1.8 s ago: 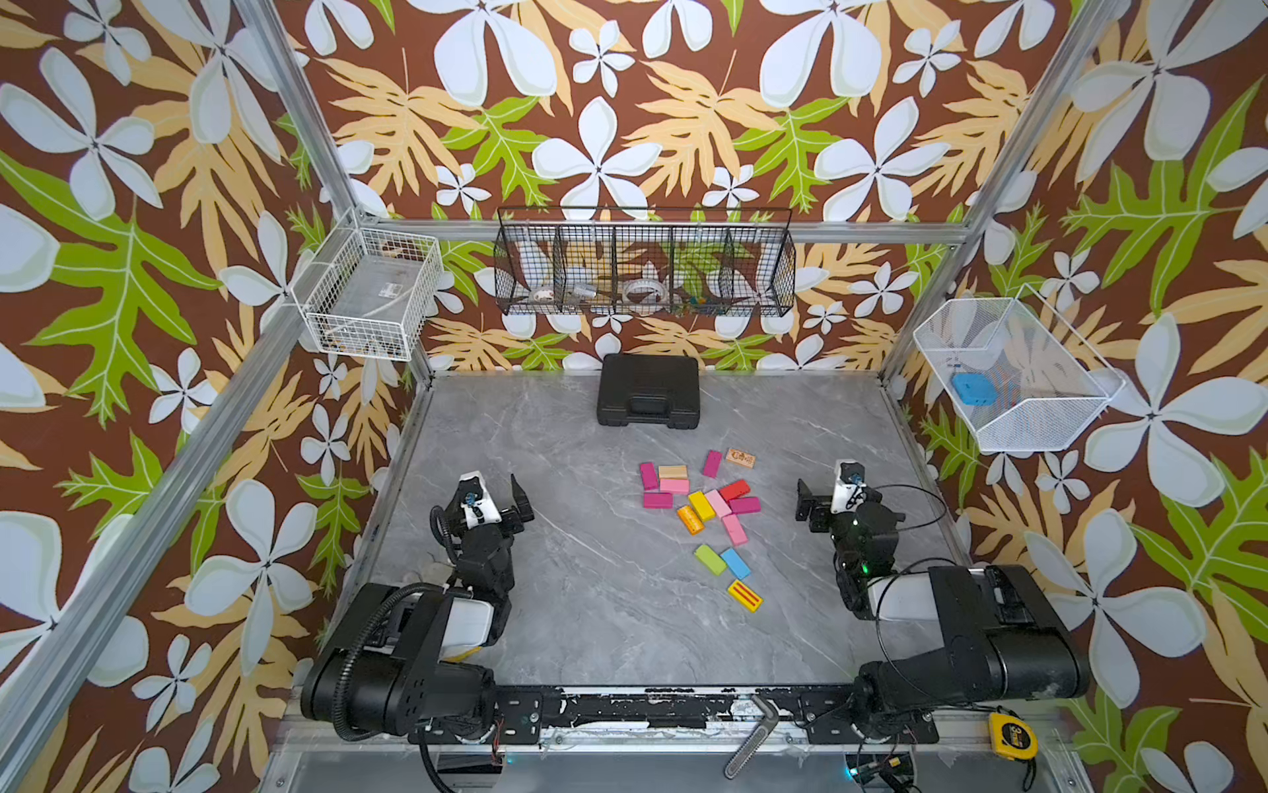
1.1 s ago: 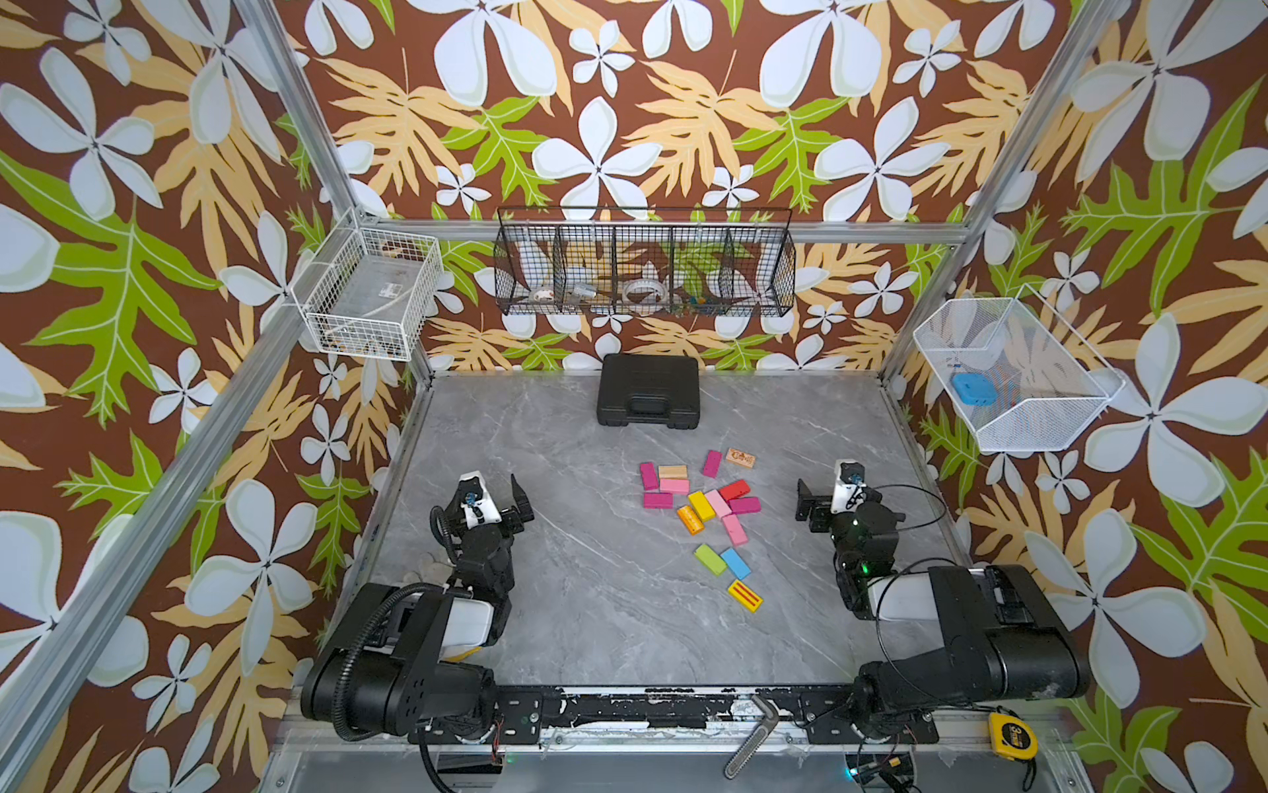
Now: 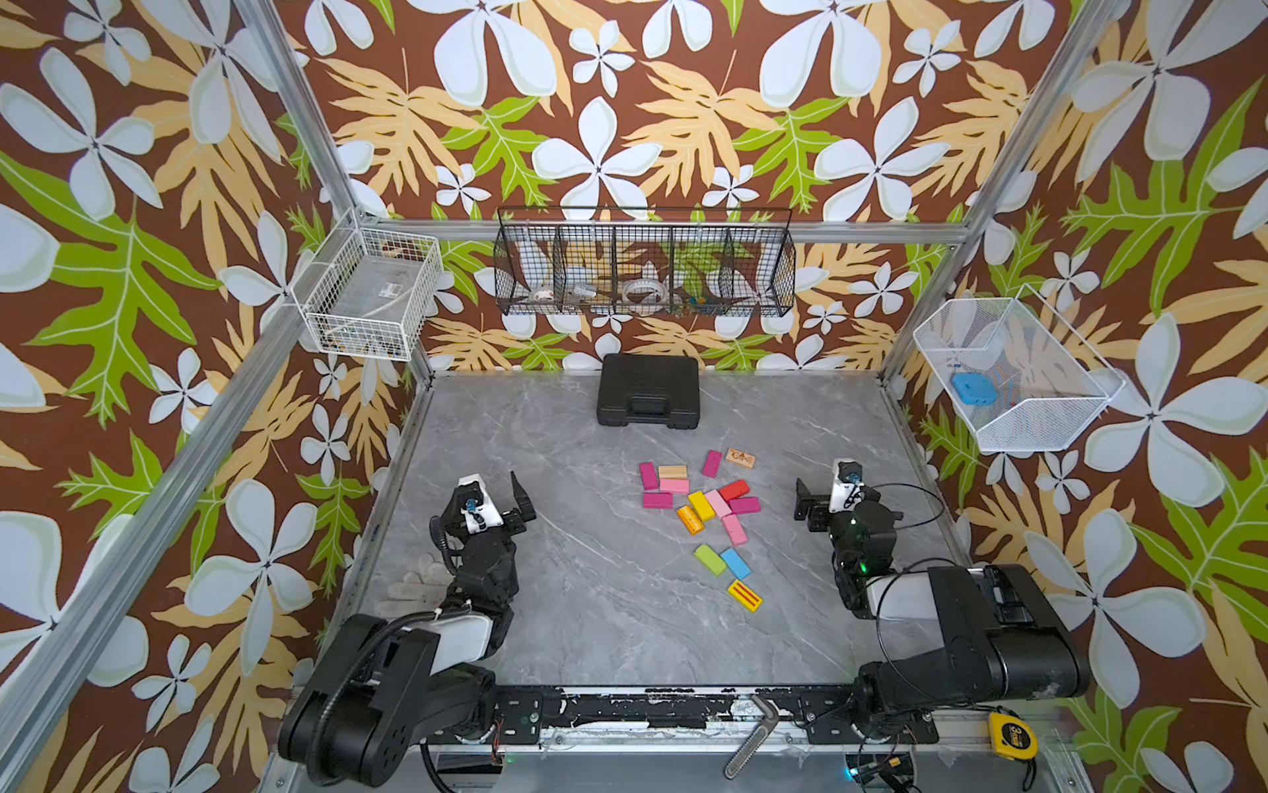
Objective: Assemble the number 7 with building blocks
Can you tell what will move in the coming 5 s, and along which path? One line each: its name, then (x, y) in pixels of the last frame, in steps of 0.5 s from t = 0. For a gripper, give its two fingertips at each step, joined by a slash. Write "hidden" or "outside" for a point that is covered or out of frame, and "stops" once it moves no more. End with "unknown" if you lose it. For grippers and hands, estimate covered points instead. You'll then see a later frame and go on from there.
magenta block: (648, 476) (648, 476) (648, 476) (648, 476) (648, 476) (648, 476) (650, 478) (629, 482) (600, 486) (592, 486) hidden
robot's left gripper: (457, 490)/(510, 475) (459, 472)/(511, 450) (499, 490)/(549, 475) (555, 473)/(603, 467) (624, 450)/(661, 450) (641, 453)/(666, 453) (638, 466)/(659, 465) (629, 472)/(648, 473) (594, 473)/(608, 475) (584, 474)/(611, 480) (568, 489)/(596, 491)
robot's right gripper: (800, 481)/(849, 480) (800, 481)/(850, 481) (803, 480)/(852, 481) (804, 442)/(855, 445) (772, 452)/(818, 447) (767, 457)/(811, 450) (766, 459)/(810, 451) (766, 458)/(810, 450) (765, 459)/(809, 450) (757, 460)/(799, 450) (731, 467)/(770, 451)

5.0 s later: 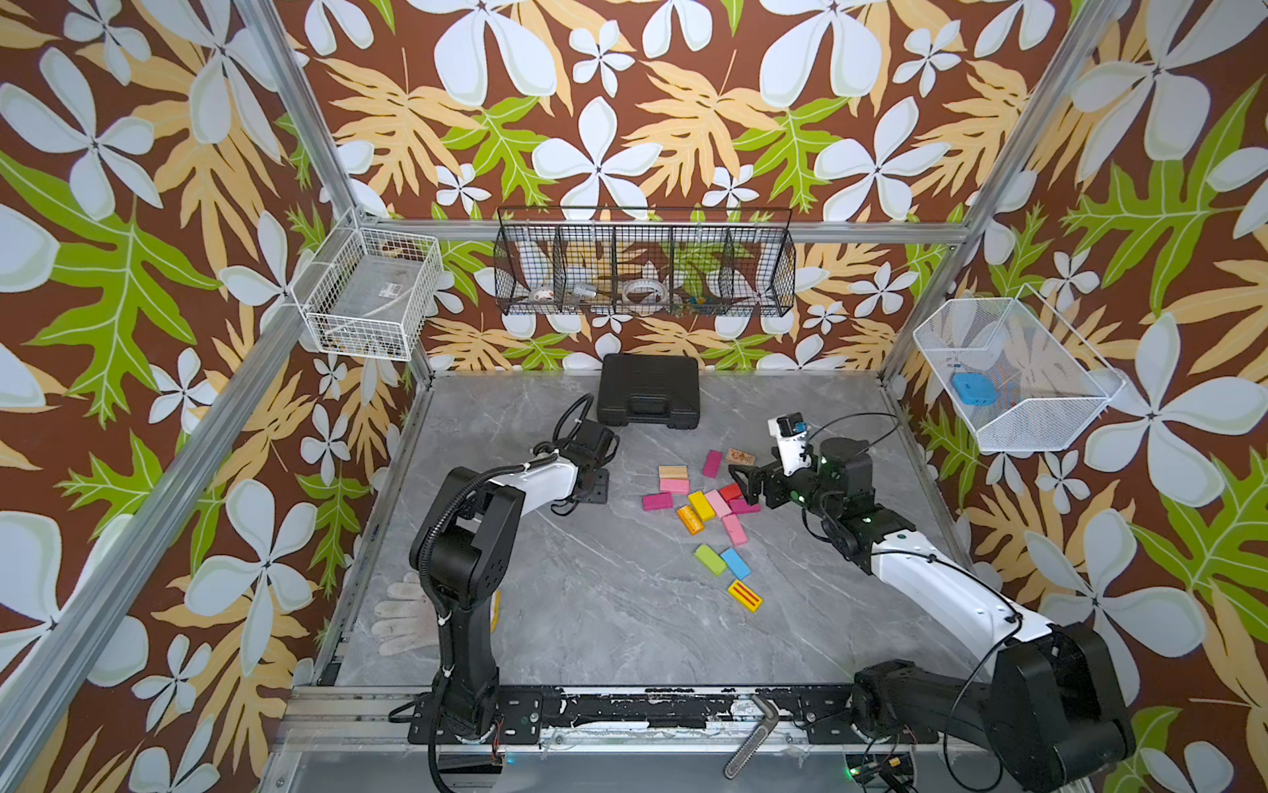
robot's left gripper: (568, 489)/(596, 491) (547, 482)/(576, 482) (562, 454)/(572, 454) (559, 457)/(563, 456) (565, 459)/(570, 459) (583, 473)/(588, 473) (590, 479)/(596, 478) (551, 472)/(582, 466) (537, 485)/(582, 473) stops
robot's right gripper: (731, 467)/(770, 451) (676, 477)/(710, 457) (668, 480)/(702, 462) (671, 486)/(705, 469) (665, 477)/(699, 463) (662, 475)/(697, 469) (654, 468)/(688, 465) (637, 473)/(668, 466) (647, 479)/(681, 472) (635, 483)/(669, 476) (625, 481)/(657, 474)

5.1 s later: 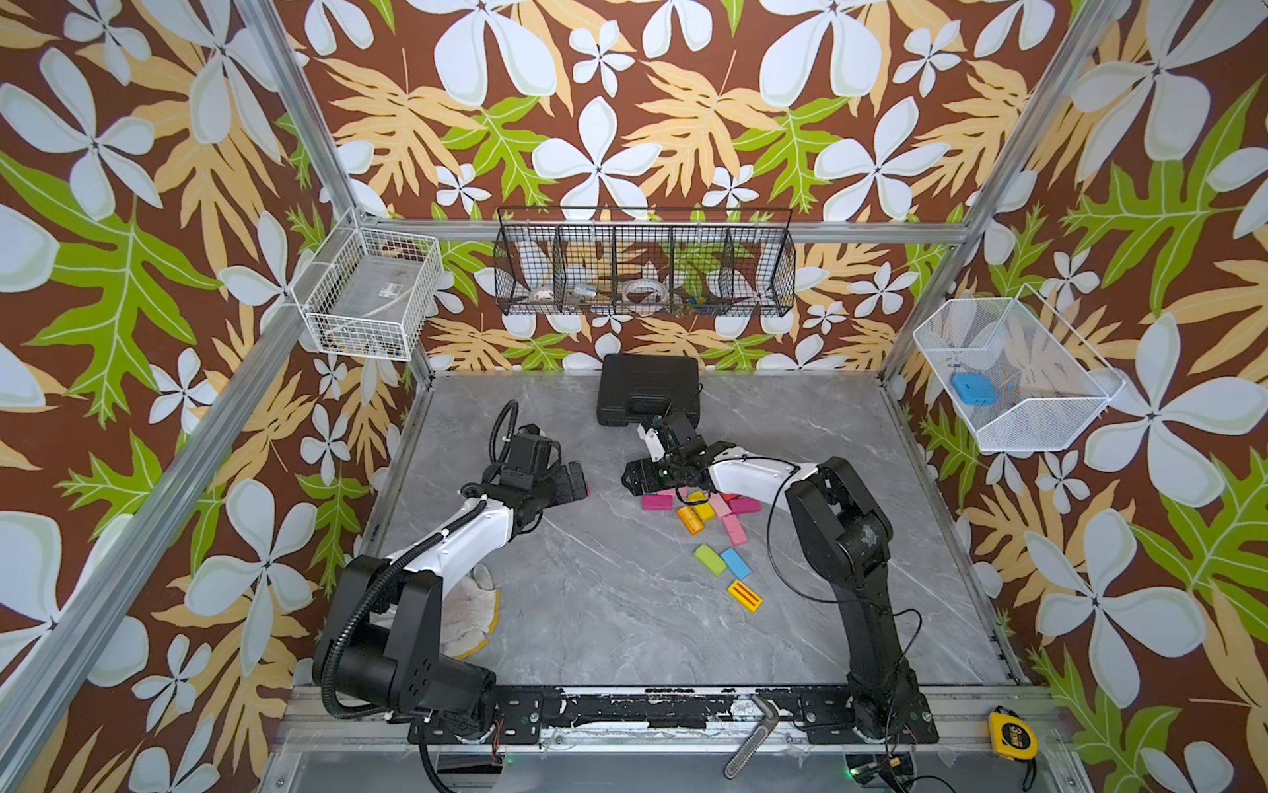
robot's left gripper: (537, 488)/(581, 477) (533, 498)/(576, 484) (543, 500)/(580, 489) (549, 503)/(574, 496) (550, 504)/(574, 499) (552, 496)/(577, 491) (539, 500)/(563, 494) (531, 500)/(556, 492) (523, 495)/(548, 486) stops
robot's right gripper: (623, 481)/(655, 474) (616, 492)/(648, 484) (613, 505)/(642, 494) (624, 496)/(648, 487) (622, 489)/(641, 476) (624, 489)/(632, 480) (608, 483)/(614, 473) (601, 492)/(606, 482) (602, 491)/(607, 476) (592, 472)/(600, 454) (580, 463)/(586, 456)

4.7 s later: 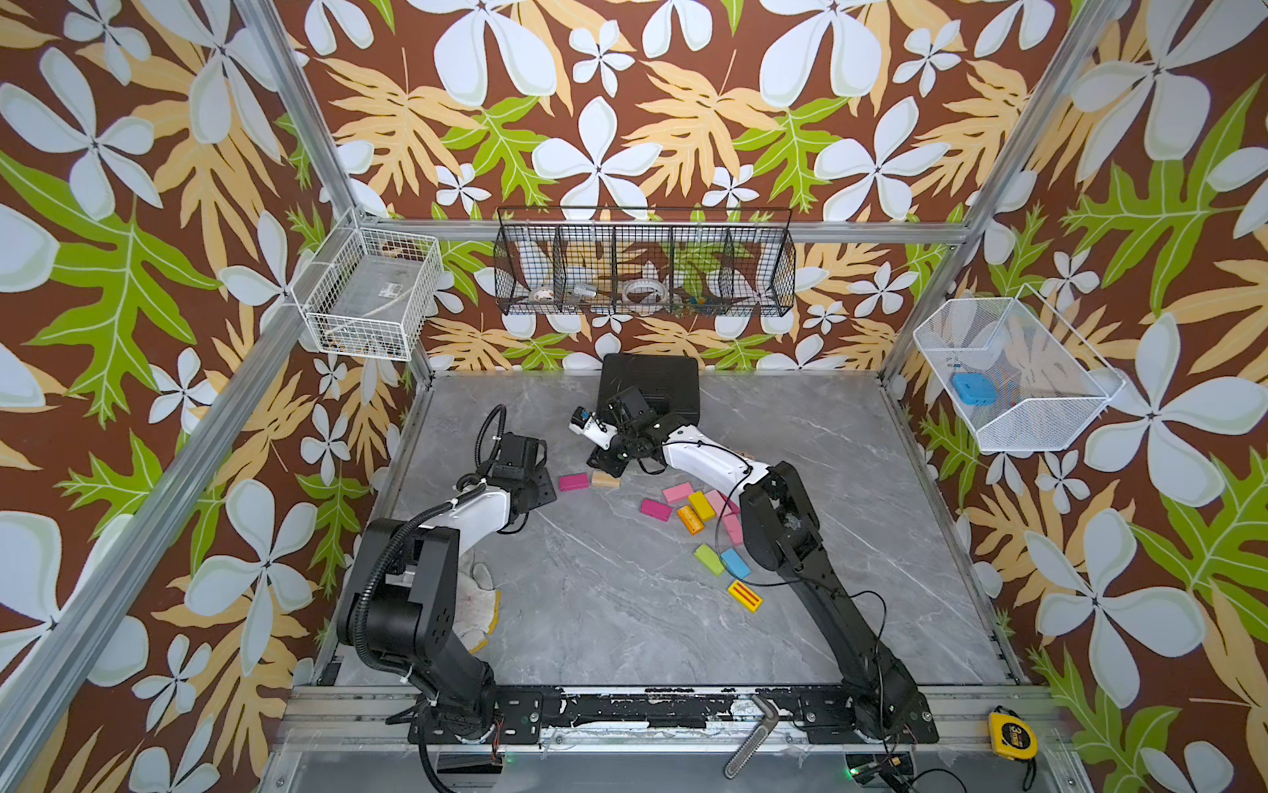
robot's left gripper: (522, 496)/(546, 487) (522, 497)/(546, 487) (522, 495)/(546, 485) (528, 489)/(552, 480) (536, 500)/(558, 491) (553, 502)/(574, 494) (551, 497)/(573, 489) (543, 496)/(566, 488) (540, 493)/(562, 485) stops
robot's right gripper: (587, 463)/(593, 453) (576, 463)/(582, 455) (573, 475)/(578, 467) (586, 454)/(595, 441) (599, 463)/(607, 455) (605, 472)/(611, 464) (599, 472)/(604, 464) (593, 482)/(598, 473) (606, 477)/(612, 466) (611, 502)/(625, 484) (601, 509)/(619, 494)

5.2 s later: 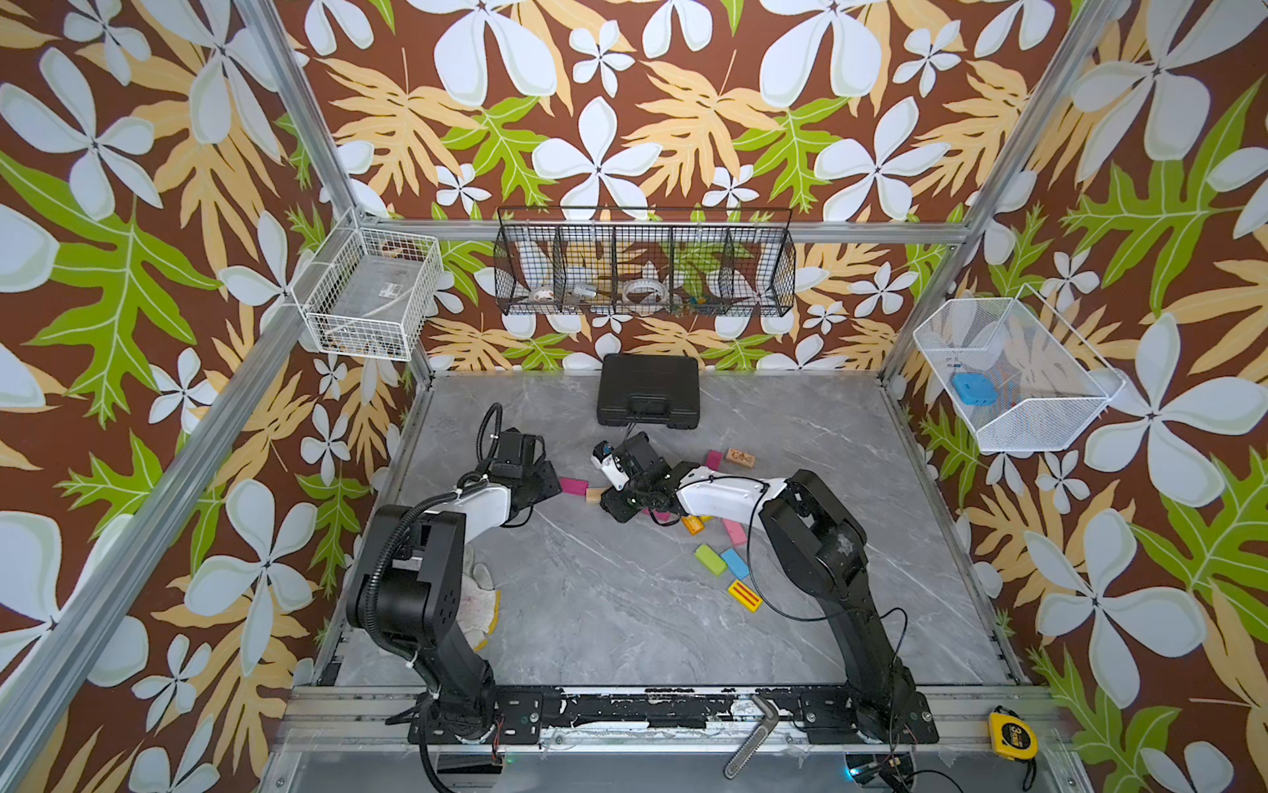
robot's right gripper: (602, 505)/(617, 494) (598, 500)/(612, 490) (598, 496)/(612, 486) (597, 495)/(612, 486) (595, 493)/(609, 484) (596, 491)/(610, 482) (594, 491)/(609, 482) (593, 490)/(608, 481) (600, 495)/(618, 483) (614, 484)/(630, 475) (613, 481)/(629, 473)

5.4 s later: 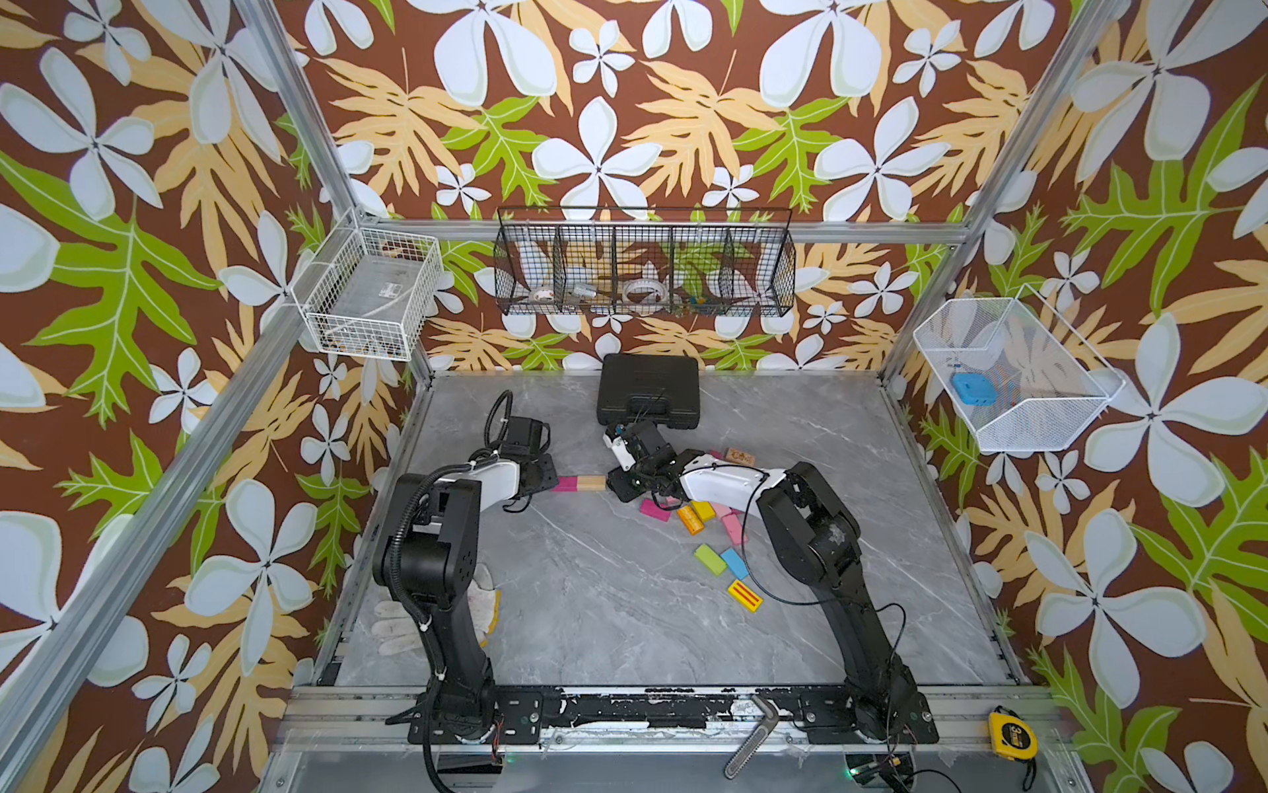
magenta block: (656, 510) (656, 510) (656, 510) (656, 510) hidden (648, 510) (648, 511) (646, 511) (634, 511) (620, 511) (608, 510)
robot's right gripper: (608, 484)/(624, 475) (610, 484)/(626, 475) (615, 482)/(632, 473) (624, 497)/(644, 480) (644, 523)/(664, 504) (640, 535)/(657, 517) (659, 520)/(669, 511) (658, 517)/(663, 504) (643, 523)/(645, 507) (630, 520)/(631, 503) (617, 518)/(617, 501)

